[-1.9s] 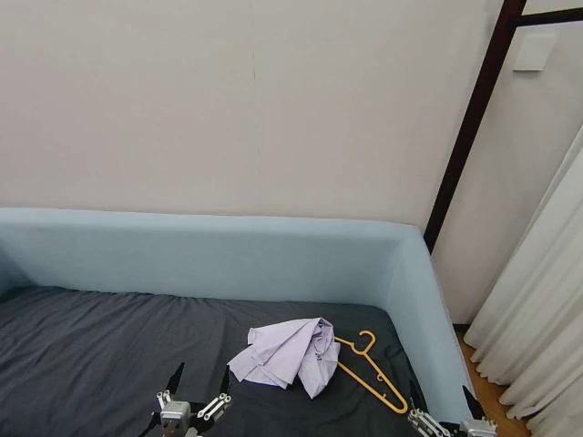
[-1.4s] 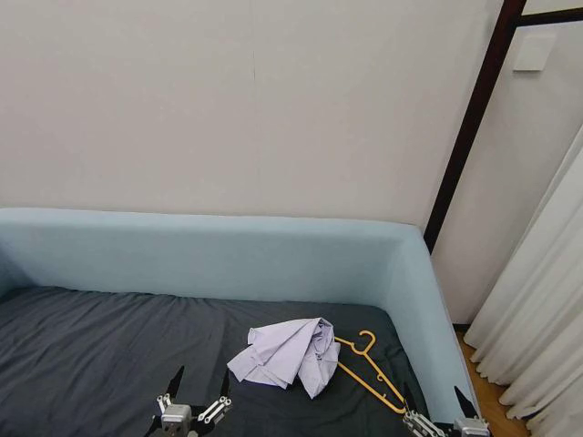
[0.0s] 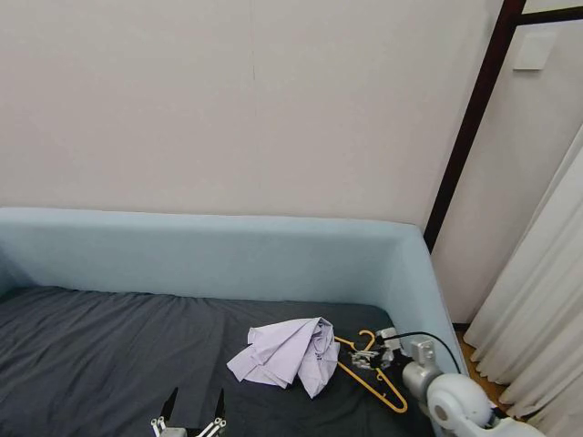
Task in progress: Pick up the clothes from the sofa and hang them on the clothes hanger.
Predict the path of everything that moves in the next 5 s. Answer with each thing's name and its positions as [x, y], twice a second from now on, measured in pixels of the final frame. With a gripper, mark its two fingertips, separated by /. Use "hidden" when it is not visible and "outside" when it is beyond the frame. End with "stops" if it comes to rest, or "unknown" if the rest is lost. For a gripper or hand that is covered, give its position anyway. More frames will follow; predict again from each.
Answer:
lavender shirt: [289, 354] [289, 354] [289, 354] [290, 352] [290, 351] [314, 307] [322, 280] [301, 333] [302, 359] stops
robot's left gripper: [178, 391]/[220, 391] [173, 396]/[216, 395] [171, 397]/[214, 395] [171, 397]/[214, 395] [172, 396]/[215, 394] [174, 384]/[217, 384] [177, 373]/[220, 375] [175, 378]/[218, 380] [178, 385]/[219, 387] [181, 389]/[223, 391] [180, 399]/[221, 401]
robot's right gripper: [373, 339]/[347, 347] [349, 350]/[324, 357] [341, 354]/[325, 358] [332, 358]/[330, 359] [329, 348]/[329, 348] [332, 259]/[332, 259] [341, 213]/[341, 213] [301, 268]/[301, 268] [353, 332]/[353, 332] [368, 326]/[361, 324] [346, 338]/[323, 349]

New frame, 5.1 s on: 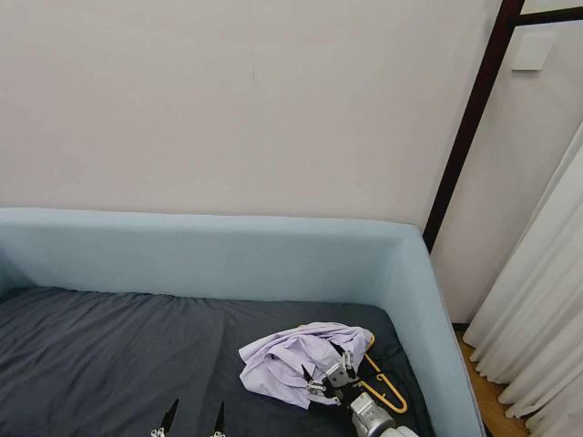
robot's left gripper: [179, 402]/[221, 404] [173, 408]/[216, 410] [173, 407]/[216, 408] [174, 406]/[217, 408] [174, 407]/[216, 408] [174, 409]/[217, 410] [176, 409]/[218, 410] [182, 410]/[222, 410] [195, 393]/[229, 397] [258, 413]/[284, 411] [305, 405]/[326, 395]
robot's right gripper: [333, 344]/[307, 363] [309, 345]/[291, 373] [319, 352]/[306, 380] [324, 350]/[314, 377] [310, 355]/[301, 383] [312, 366]/[306, 382] [315, 372]/[315, 372] [309, 332]/[309, 332] [312, 316]/[312, 316] [314, 303]/[314, 303] [319, 303]/[319, 303]

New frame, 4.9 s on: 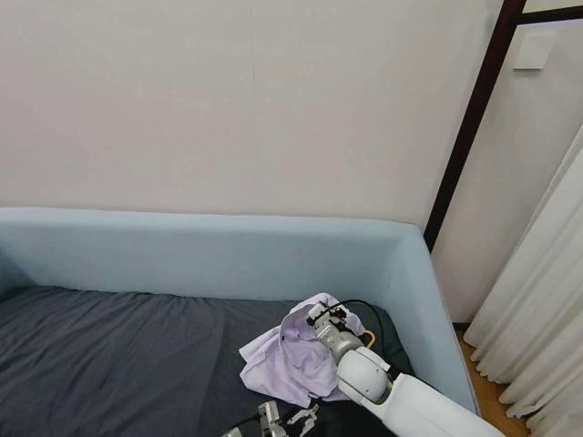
lavender shirt: [303, 353] [303, 352] [303, 353] [303, 353] [303, 353] [303, 351] [299, 338] [277, 306] [270, 264] [273, 243] [276, 223]
robot's left gripper: [299, 408]/[320, 398] [316, 407]/[337, 397] [316, 399]/[336, 388] [323, 396]/[340, 387] [325, 390]/[330, 387] [318, 384]/[318, 384] [262, 354]/[262, 354] [208, 283]/[208, 283] [228, 184]/[229, 184] [253, 124]/[253, 124] [208, 138]/[208, 138]
robot's right gripper: [320, 303]/[320, 303] [323, 300]/[323, 300] [331, 304]/[331, 304] [334, 306]/[334, 306] [339, 309]/[339, 309] [347, 309]/[346, 309] [357, 284]/[357, 285] [332, 238]/[331, 238] [350, 175]/[350, 175] [371, 117]/[371, 117] [360, 134]/[360, 134]

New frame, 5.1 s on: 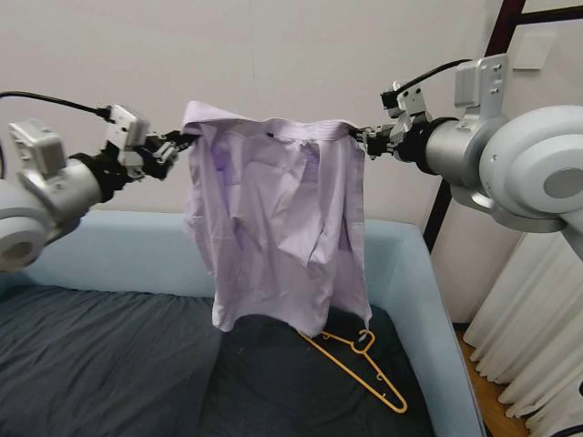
lavender shirt: [277, 218] [271, 292] [264, 366] [264, 371] [263, 375] stops
orange clothes hanger: [357, 361] [357, 361] [357, 361] [357, 361] [357, 361] [357, 361] [357, 361] [357, 361] [359, 361] [365, 349] [368, 311]
robot's left gripper: [190, 133]/[190, 133] [205, 185]/[205, 185] [223, 253]/[224, 253] [226, 278]/[226, 278] [235, 291]/[235, 291] [241, 290]/[241, 290] [243, 296]/[243, 296] [242, 297]/[242, 298] [243, 298]/[243, 298] [242, 298]/[243, 298] [239, 293]/[239, 293]
robot's right gripper: [354, 131]/[354, 131] [348, 192]/[348, 192] [316, 263]/[316, 263] [321, 284]/[321, 284] [326, 301]/[319, 303] [371, 329]/[350, 335] [385, 358]/[361, 364] [383, 361]/[370, 363] [382, 366]/[375, 367] [383, 360]/[382, 360] [395, 312]/[393, 312]

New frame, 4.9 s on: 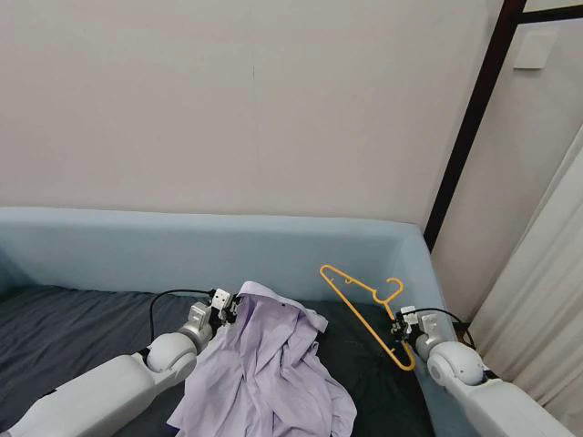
lavender shirt: [263, 379] [263, 375] [263, 375] [263, 377] [263, 377] [266, 375] [268, 373] [266, 369] [265, 365] [265, 360] [266, 357]
orange clothes hanger: [373, 311] [351, 310] [324, 335] [306, 334] [313, 327] [298, 305] [291, 298] [290, 292] [289, 286] [291, 278] [298, 270]
robot's left gripper: [240, 295]/[240, 295] [239, 283]/[239, 283] [243, 285]/[243, 286] [243, 291]/[243, 291] [250, 295]/[250, 295] [267, 280]/[268, 280] [272, 277]/[272, 277] [283, 293]/[283, 294] [280, 307]/[280, 307] [251, 318]/[264, 329] [219, 252]/[245, 280]
robot's right gripper: [394, 318]/[393, 319] [383, 316]/[382, 317] [358, 342]/[357, 343] [340, 342]/[339, 343] [347, 331]/[346, 333] [331, 306]/[330, 308] [322, 303]/[321, 304] [321, 291]/[320, 293] [323, 288]/[322, 290] [325, 281]/[324, 282] [327, 266]/[326, 267]

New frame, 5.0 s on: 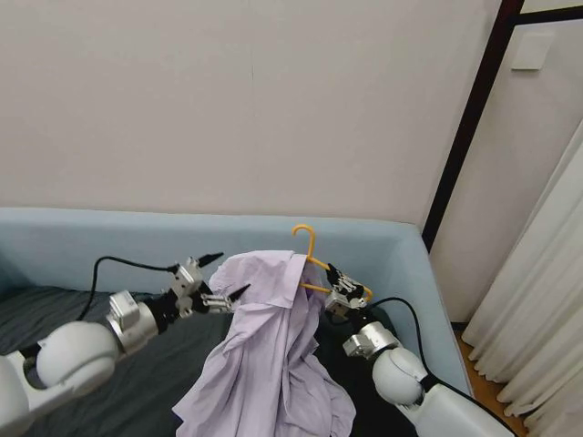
lavender shirt: [266, 357] [262, 356] [264, 356] [263, 356] [263, 357] [262, 357] [262, 358] [262, 357] [263, 348] [269, 329] [292, 306]
orange clothes hanger: [298, 270] [291, 270] [300, 269] [298, 269] [296, 269] [295, 269] [295, 269] [288, 267] [288, 251] [301, 229] [312, 205]
robot's left gripper: [219, 252]/[245, 280] [246, 219]/[255, 250] [271, 233]/[271, 259] [274, 249]/[273, 267] [284, 263]/[282, 279] [283, 271]/[283, 273] [281, 274]/[281, 275] [274, 268]/[274, 269] [275, 257]/[275, 258] [284, 227]/[284, 227] [295, 198]/[294, 199]
robot's right gripper: [327, 266]/[326, 267] [324, 267]/[323, 268] [331, 265]/[330, 267] [331, 265]/[331, 267] [328, 264]/[327, 266] [328, 263]/[327, 264] [327, 263]/[326, 264] [356, 277]/[341, 291] [365, 305]/[339, 323] [368, 304]/[340, 319] [368, 284]/[337, 292]

